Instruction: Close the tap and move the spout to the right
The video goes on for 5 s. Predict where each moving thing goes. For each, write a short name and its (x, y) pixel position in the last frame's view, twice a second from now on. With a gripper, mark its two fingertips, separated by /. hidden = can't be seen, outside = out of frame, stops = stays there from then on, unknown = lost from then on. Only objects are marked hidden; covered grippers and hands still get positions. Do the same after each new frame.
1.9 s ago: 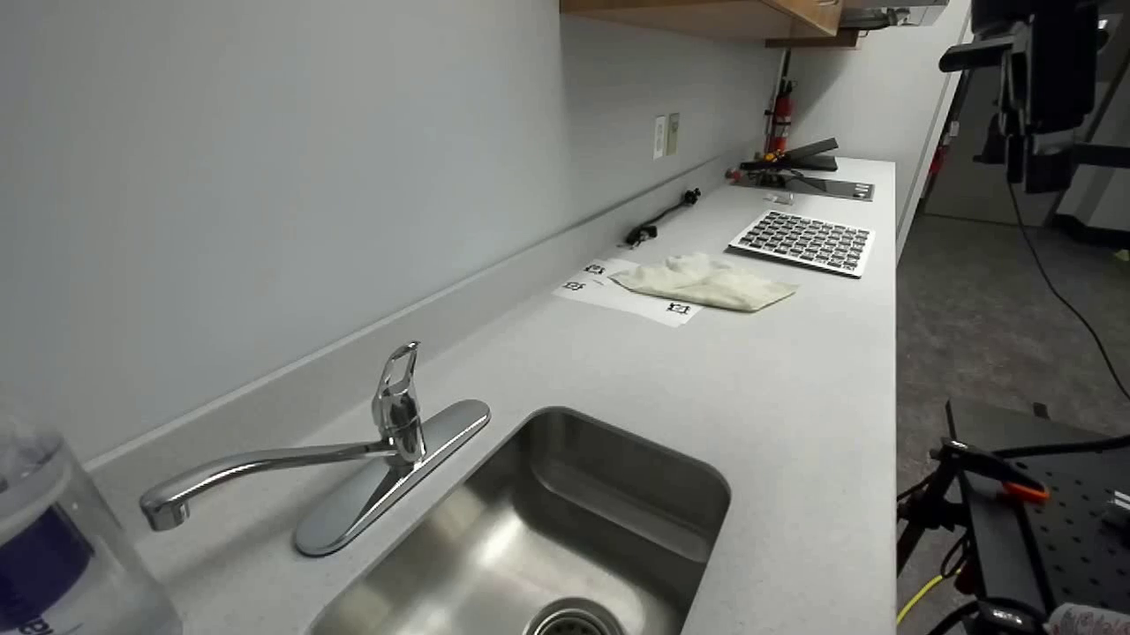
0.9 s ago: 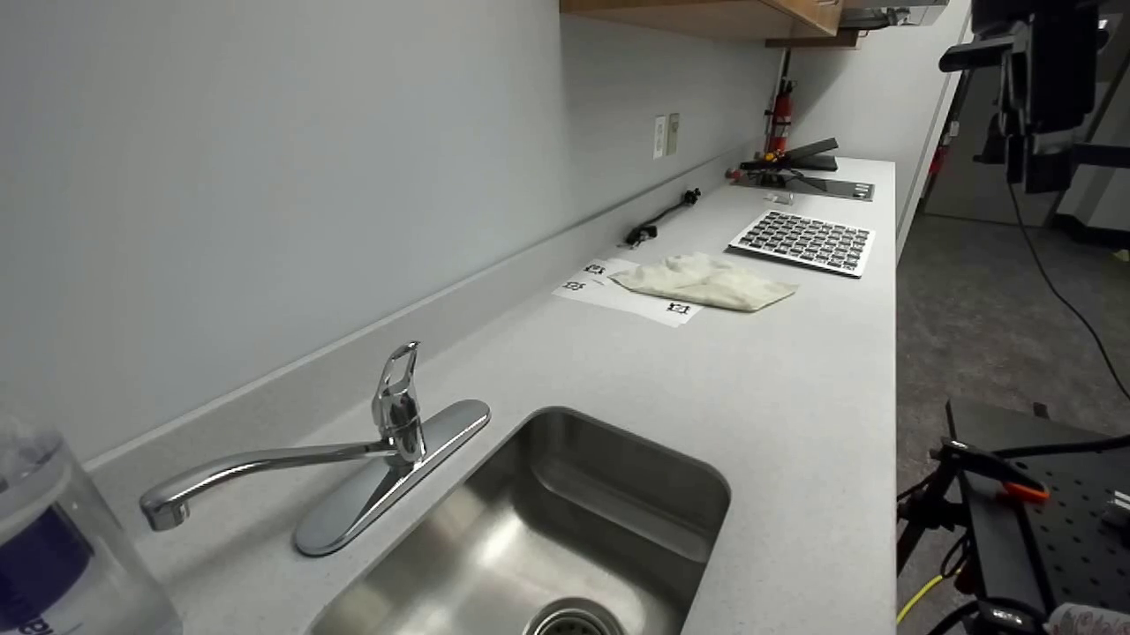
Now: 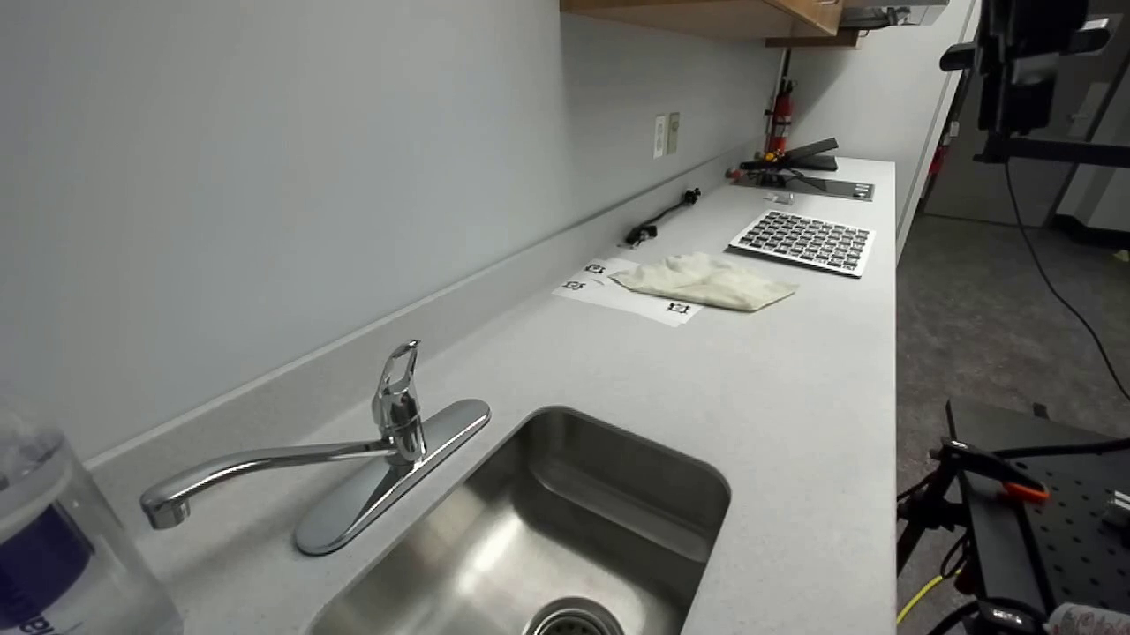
gripper: (996, 126)/(1018, 129) (873, 12)/outside (840, 10)/outside (727, 13)/(692, 2) (579, 88)/(518, 99) (501, 153)/(430, 182) (476, 207)/(408, 241) (458, 250)/(392, 289) (452, 275)/(388, 314) (455, 293)/(389, 334) (476, 312)/(413, 355)

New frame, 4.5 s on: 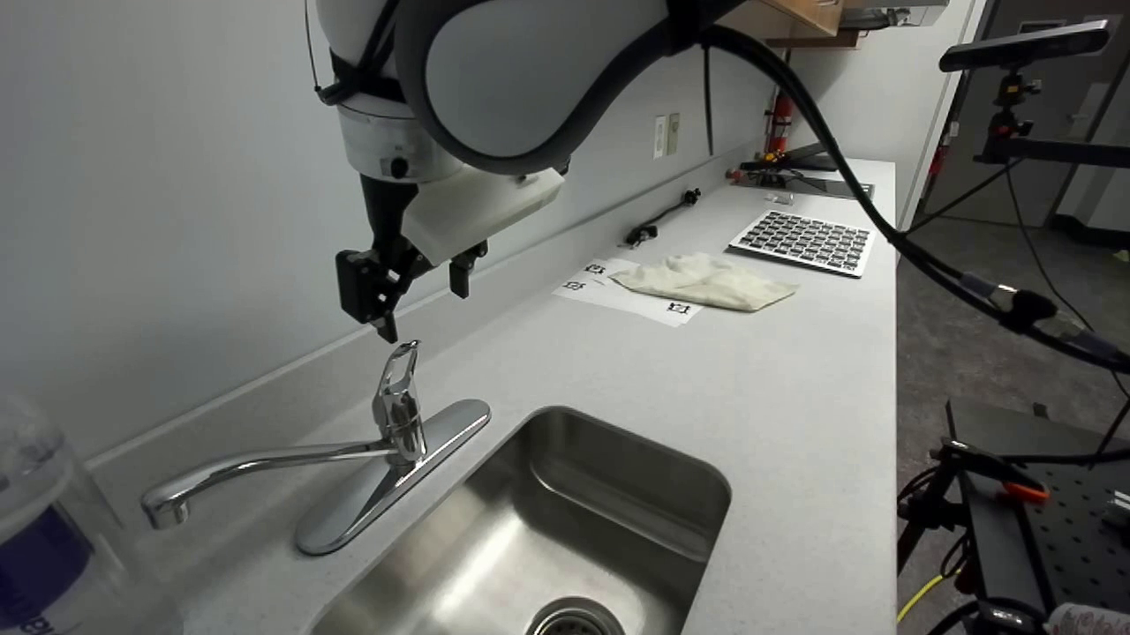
chrome tap handle: (397, 385) (402, 388) (409, 393) (415, 398) stops
gripper: (457, 294)/(391, 335) (478, 313)/(415, 357) (508, 339)/(450, 389) (509, 339)/(450, 388) (488, 298)/(422, 342) (438, 250)/(359, 287) (389, 246)/(290, 283) (388, 248)/(289, 285) (381, 257)/(284, 296) (315, 296)/(219, 344) (242, 347)/(198, 370)

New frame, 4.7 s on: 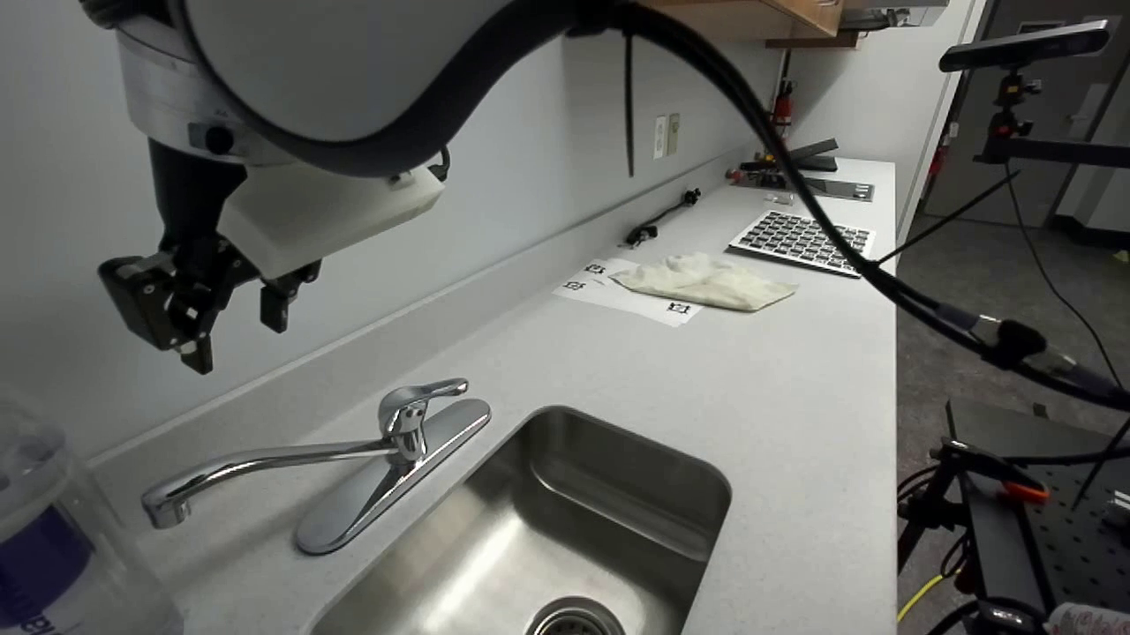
gripper: (273, 323)/(200, 361) (213, 372)/(199, 379) (171, 424)/(170, 424) (178, 459)/(176, 460) (180, 470)/(179, 471) (189, 479)/(188, 479) (188, 478)/(187, 478) (189, 474)/(188, 475) (225, 467)/(224, 468) (183, 419)/(182, 420) (148, 408)/(147, 408)

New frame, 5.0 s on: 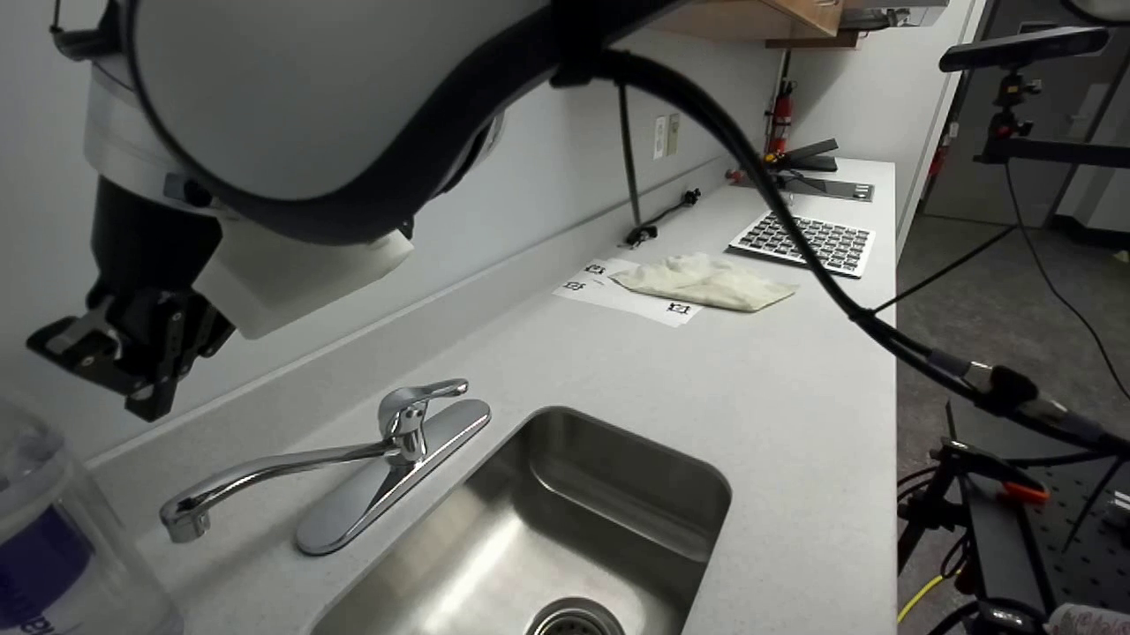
chrome tap spout: (268, 473) (269, 474) (270, 474) (281, 478) (294, 482) (310, 486) (346, 489) (387, 484) (430, 471) (458, 460) (471, 453)
gripper: (148, 408)/(147, 408) (160, 460)/(159, 461) (197, 487)/(195, 488) (208, 494)/(207, 495) (226, 491)/(225, 492) (260, 492)/(260, 493) (312, 491)/(312, 491) (354, 486)/(353, 487) (401, 477)/(400, 478) (438, 481)/(438, 482) (478, 481)/(478, 482)

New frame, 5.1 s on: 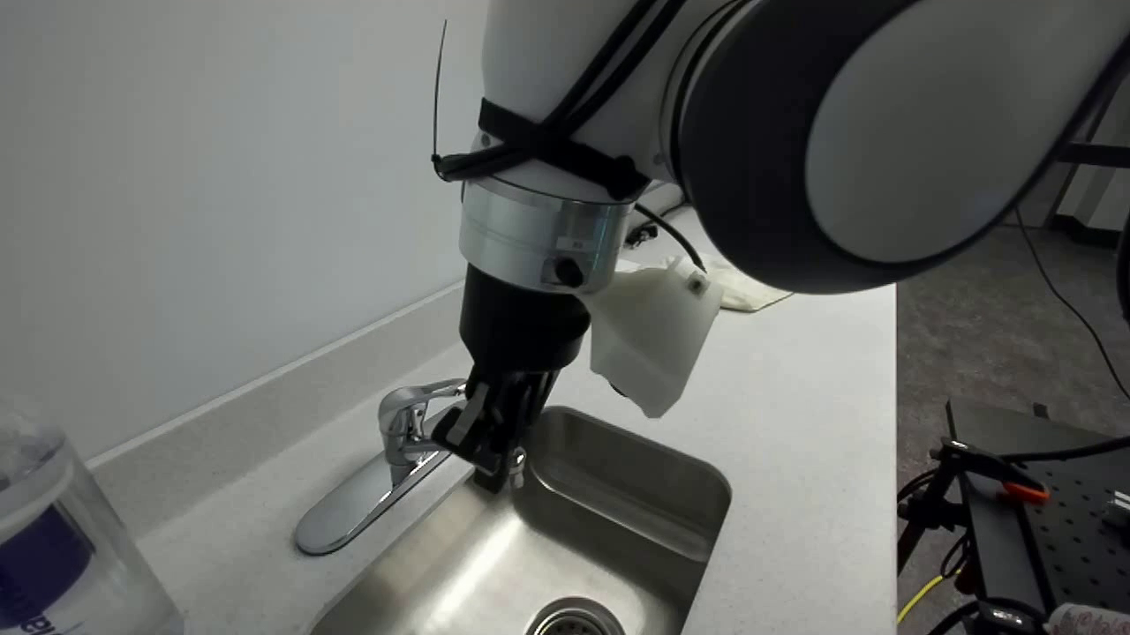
gripper: (487, 482)/(486, 483) (505, 480)/(504, 481) (507, 479)/(506, 479) (510, 476)/(509, 477) (510, 477)/(509, 478) (504, 477)/(503, 477) (495, 471)/(494, 472) (469, 461)/(468, 462) (380, 231)/(380, 231) (395, 181)/(395, 181) (424, 179)/(418, 181)

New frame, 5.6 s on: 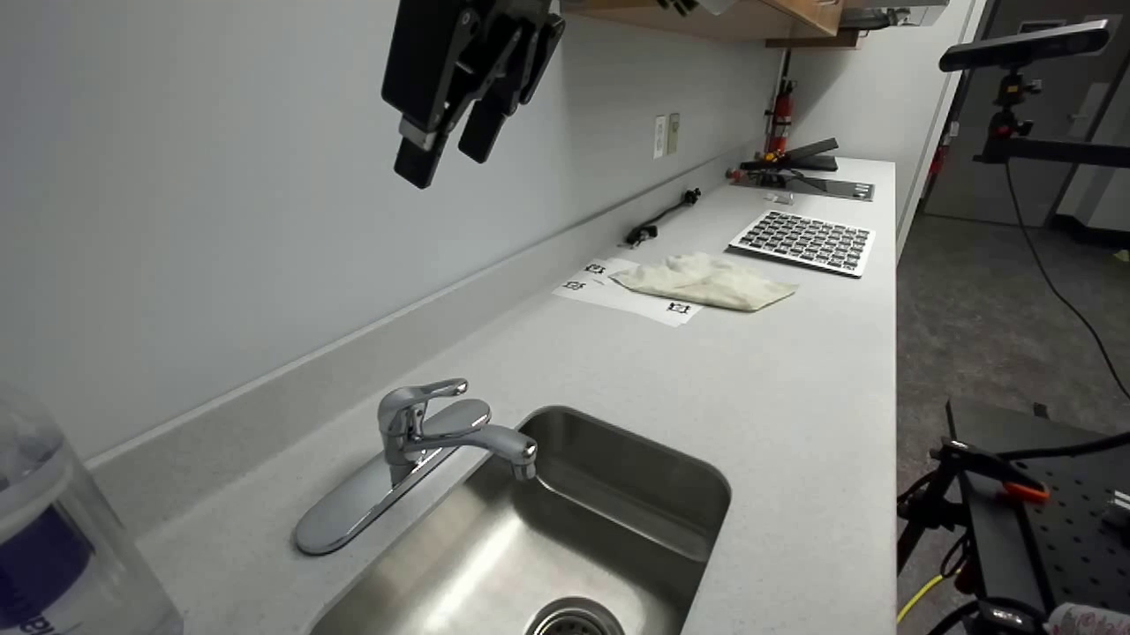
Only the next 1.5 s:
gripper: (467, 154)/(412, 174) (503, 147)/(440, 177) (513, 155)/(451, 186) (510, 163)/(443, 189)

